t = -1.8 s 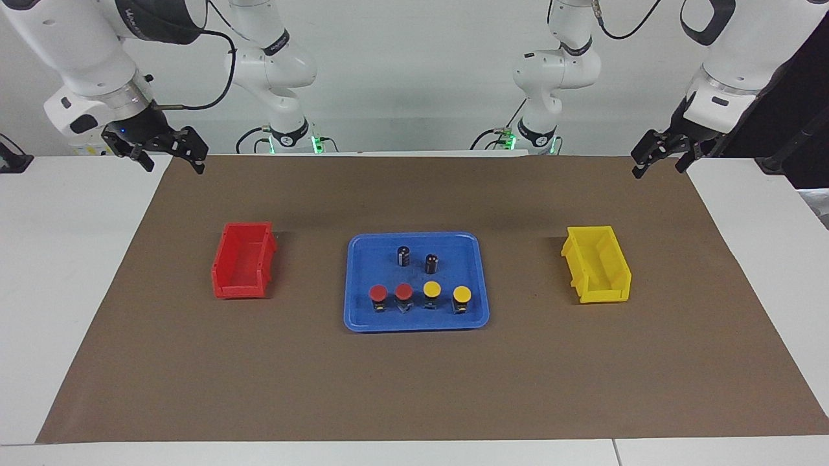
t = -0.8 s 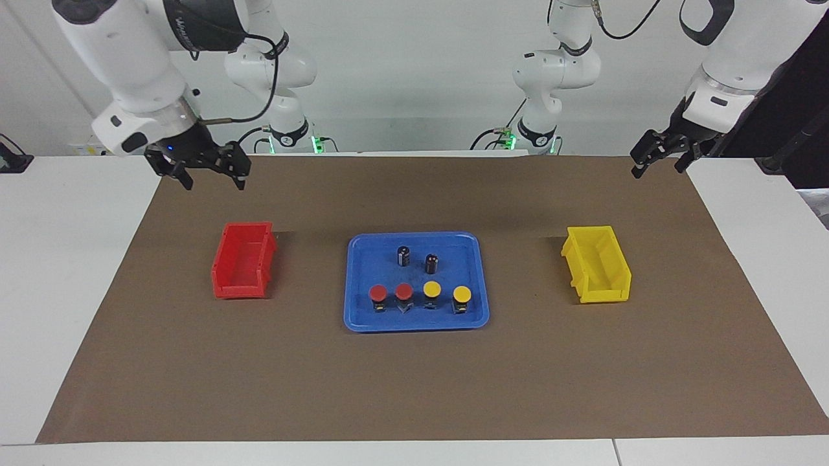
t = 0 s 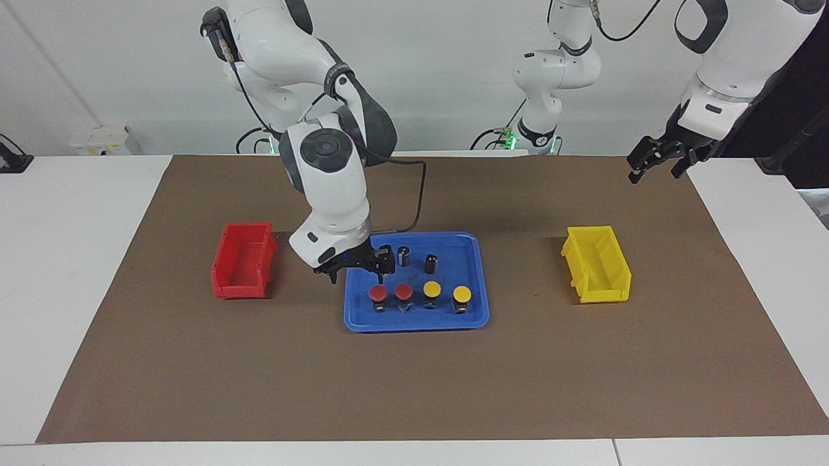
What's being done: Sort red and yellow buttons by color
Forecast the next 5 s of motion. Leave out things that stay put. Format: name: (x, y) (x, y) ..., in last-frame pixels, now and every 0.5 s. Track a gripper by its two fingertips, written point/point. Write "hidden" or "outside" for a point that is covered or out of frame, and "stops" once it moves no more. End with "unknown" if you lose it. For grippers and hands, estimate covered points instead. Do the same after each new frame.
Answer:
red button: (378, 298) (378, 298) (378, 298) (378, 298) (378, 298) (376, 299) (354, 292) (299, 271) (235, 246) (240, 245) (243, 243)
robot's left gripper: (636, 180)/(675, 175) (632, 181)/(672, 175) (631, 181)/(671, 176) (631, 180)/(670, 175) (631, 180)/(670, 175) (631, 180)/(670, 175) (631, 180)/(670, 175) (631, 180)/(670, 175) (522, 227)/(559, 221) (467, 275)/(502, 268) (451, 299)/(484, 291)
robot's right gripper: (335, 280)/(378, 280) (347, 299)/(387, 301) (352, 298)/(388, 300) (355, 297)/(390, 298) (358, 297)/(389, 297) (367, 297)/(385, 297) (358, 296)/(375, 296) (258, 247)/(277, 246) (224, 244)/(241, 243) (230, 244)/(247, 243) (234, 243)/(250, 242)

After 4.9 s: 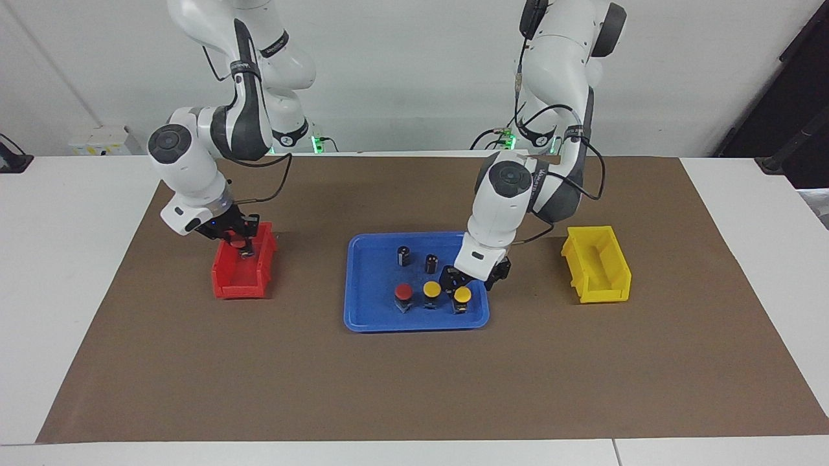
yellow button: (461, 299) (465, 300) (475, 286) (572, 258) (603, 248) (605, 249) (600, 254) stops
robot's left gripper: (452, 297)/(485, 290) (457, 301)/(472, 297) (466, 287)/(482, 283) (570, 255)/(587, 253) (602, 240)/(618, 238) (602, 245)/(617, 243) (596, 252)/(610, 250) (593, 254)/(607, 252) (589, 254)/(612, 251) (596, 252)/(623, 248) (567, 255)/(603, 250)
robot's right gripper: (233, 243)/(249, 242) (237, 242)/(252, 241) (238, 239)/(255, 238) (230, 239)/(257, 237) (221, 237)/(251, 235) (297, 250)/(329, 248) (382, 292)/(412, 292) (385, 304)/(415, 304) (385, 302)/(414, 302) (386, 297)/(414, 297) (391, 295)/(412, 294)

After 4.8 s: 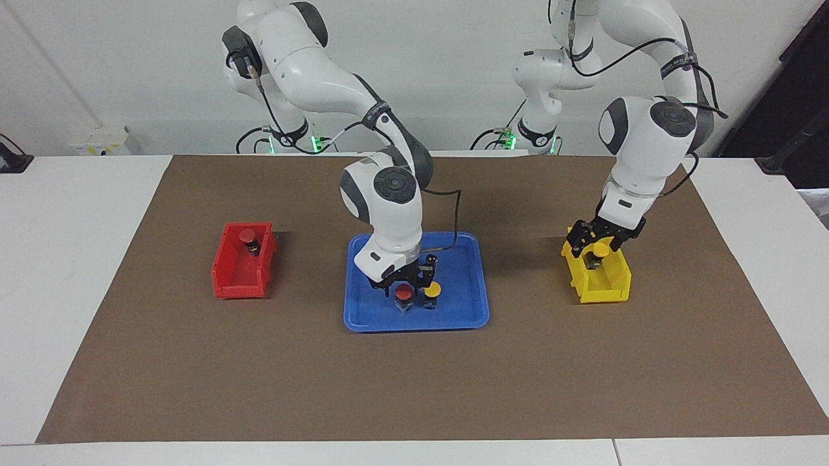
red button: (404, 298) (368, 290) (292, 273) (263, 269) (237, 265) (242, 263) stops
yellow button: (431, 294) (431, 294) (431, 294) (431, 295) (432, 295) (440, 288) (527, 286) (606, 283) (611, 276) stops
robot's left gripper: (579, 256)/(614, 249) (552, 254)/(588, 249) (510, 261)/(545, 254) (423, 287)/(458, 278) (423, 298)/(444, 291) (428, 295)/(443, 290) (507, 288)/(523, 281) (602, 286)/(619, 282) (606, 275)/(622, 272) stops
robot's right gripper: (388, 295)/(414, 295) (387, 294)/(404, 294) (277, 268)/(297, 267) (214, 259)/(233, 257) (224, 262)/(242, 260) (234, 265)/(251, 263) (228, 264)/(255, 261) (215, 250)/(245, 246) (189, 202)/(236, 198) (168, 165)/(218, 162) (141, 165)/(190, 165)

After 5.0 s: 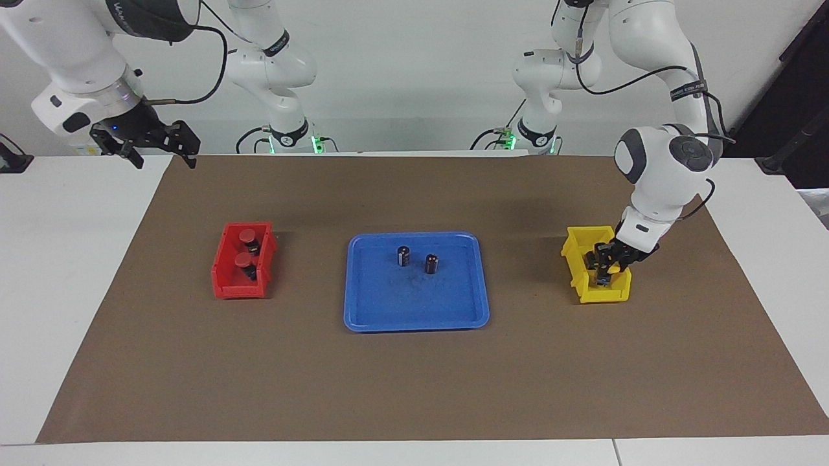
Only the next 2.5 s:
robot's left gripper: (604, 272)/(619, 270) (602, 276)/(619, 274) (601, 275)/(633, 271) (621, 237)/(660, 233) (625, 175)/(668, 172) (629, 158)/(673, 155)

